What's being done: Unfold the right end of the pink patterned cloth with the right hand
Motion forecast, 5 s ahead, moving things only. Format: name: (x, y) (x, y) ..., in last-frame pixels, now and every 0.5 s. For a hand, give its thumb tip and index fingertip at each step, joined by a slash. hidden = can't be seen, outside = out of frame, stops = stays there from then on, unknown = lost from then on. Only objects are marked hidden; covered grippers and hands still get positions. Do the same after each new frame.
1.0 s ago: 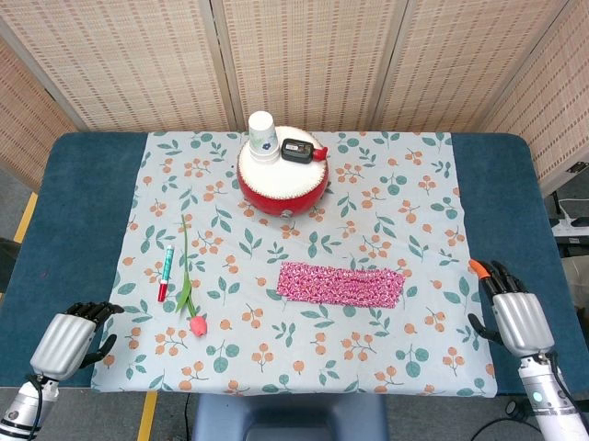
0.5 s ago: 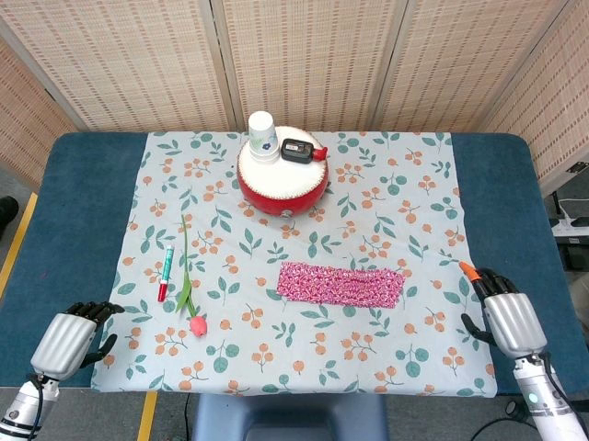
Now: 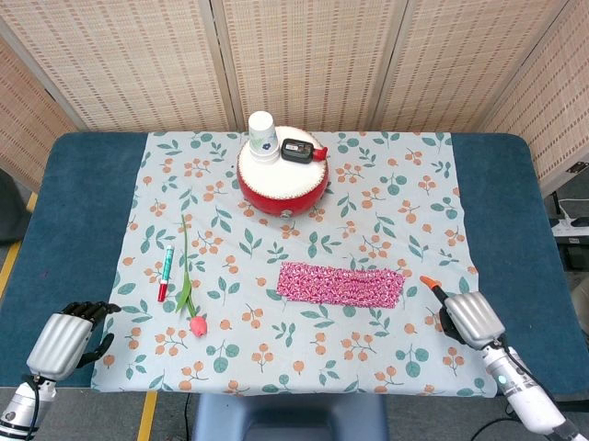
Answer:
pink patterned cloth: (340, 285) (340, 285) (340, 285) (343, 285) (347, 285) (347, 285) (349, 285) (349, 285) (350, 285) (354, 285) (355, 285)
right robot hand: (443, 311)/(421, 277) (414, 313)/(393, 287) (410, 310)/(390, 288) (414, 311)/(398, 289) (437, 314)/(423, 292) (418, 310)/(401, 289) (430, 308)/(416, 286) (435, 305)/(421, 283) (433, 305)/(418, 284) (441, 301)/(428, 280) (432, 302)/(416, 281)

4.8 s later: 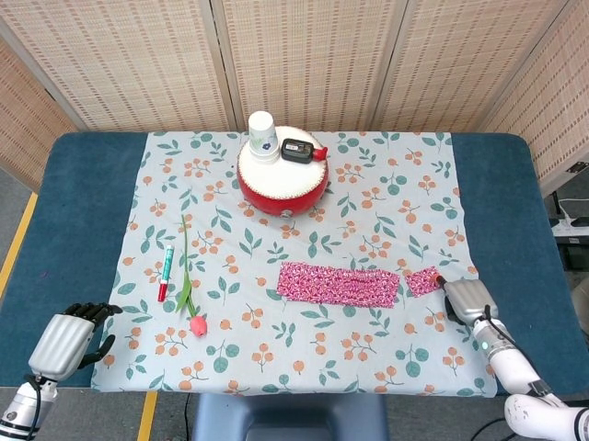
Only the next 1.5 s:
right robot hand: (446, 299)/(433, 277) (411, 308)/(390, 288) (411, 310)/(394, 292) (423, 317)/(406, 300)

